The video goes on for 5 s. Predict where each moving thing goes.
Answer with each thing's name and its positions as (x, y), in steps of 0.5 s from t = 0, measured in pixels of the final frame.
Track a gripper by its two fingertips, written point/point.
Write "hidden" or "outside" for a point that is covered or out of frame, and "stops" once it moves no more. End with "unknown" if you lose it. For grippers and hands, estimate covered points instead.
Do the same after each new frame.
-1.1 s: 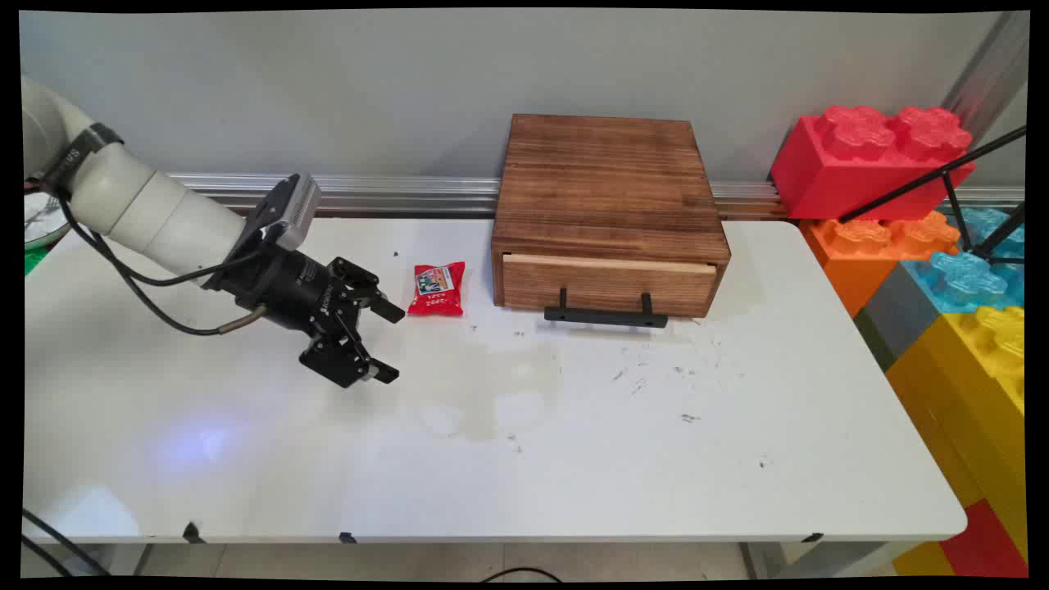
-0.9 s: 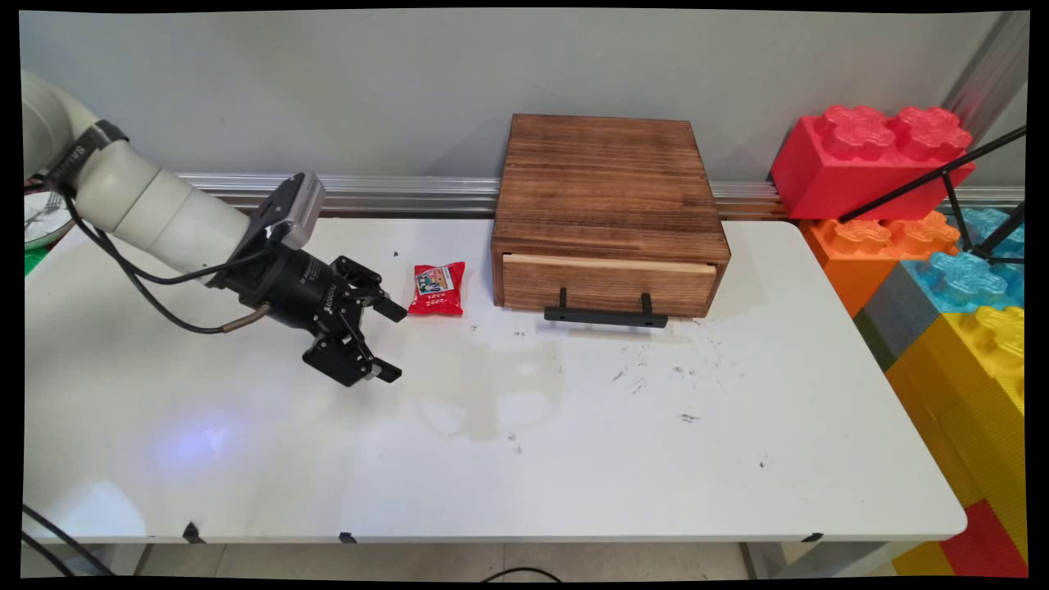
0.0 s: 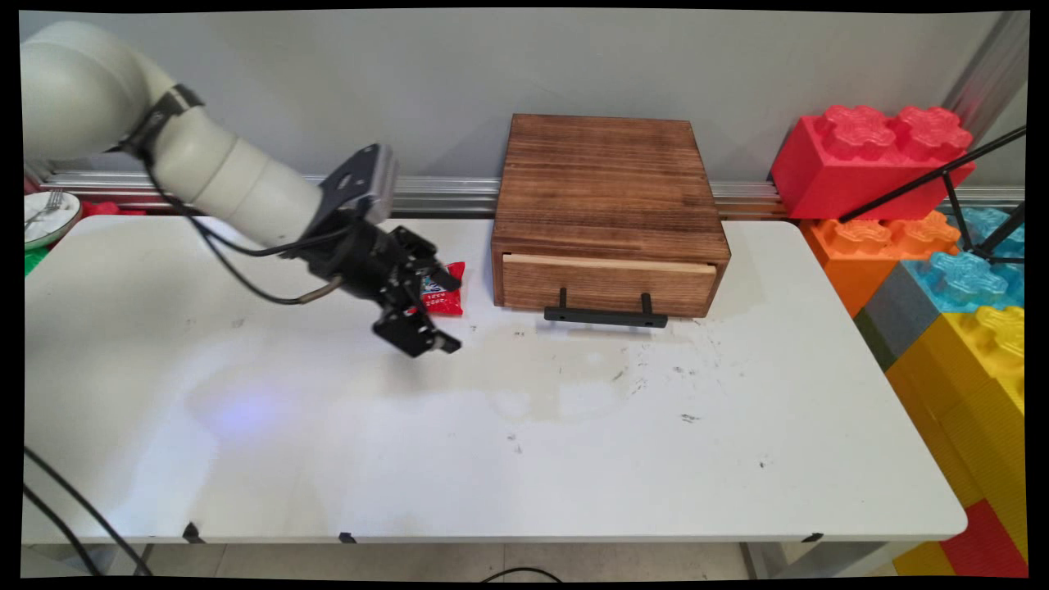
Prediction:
wooden drawer with black handle: (603, 229) (603, 229) (603, 229) (603, 229) (603, 229) (603, 230) (604, 240) (605, 252) (608, 275) (610, 295) (613, 316)
blue box: hidden hidden hidden hidden hidden hidden hidden hidden (593, 277) (593, 298) (595, 314)
orange and green snack packet: hidden hidden hidden hidden hidden hidden hidden hidden (602, 296) (603, 319) (604, 339)
black robot gripper: (457, 285)/(457, 346) (522, 274)/(526, 337) (571, 287)/(573, 347) (592, 297)/(595, 357) (606, 307)/(611, 366) (610, 314)/(616, 375) (612, 325)/(619, 390) (612, 340)/(621, 408) (610, 371)/(620, 440) (612, 399)/(622, 472) (614, 424)/(627, 501)

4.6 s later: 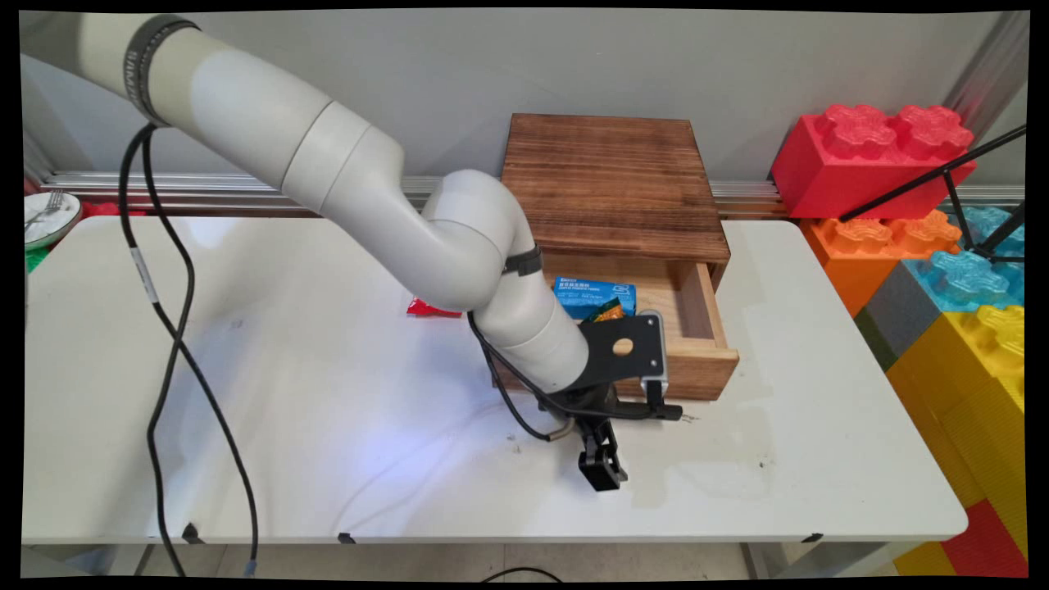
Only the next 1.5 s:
wooden drawer with black handle: (611, 300) (613, 320) (615, 336) (617, 352)
blue box: (593, 302) (595, 317) (595, 331) (595, 346)
orange and green snack packet: (603, 323) (605, 343) (605, 360) (606, 377)
black robot gripper: (613, 405)/(623, 479) (615, 429)/(627, 506) (615, 451)/(628, 530) (616, 472)/(629, 554)

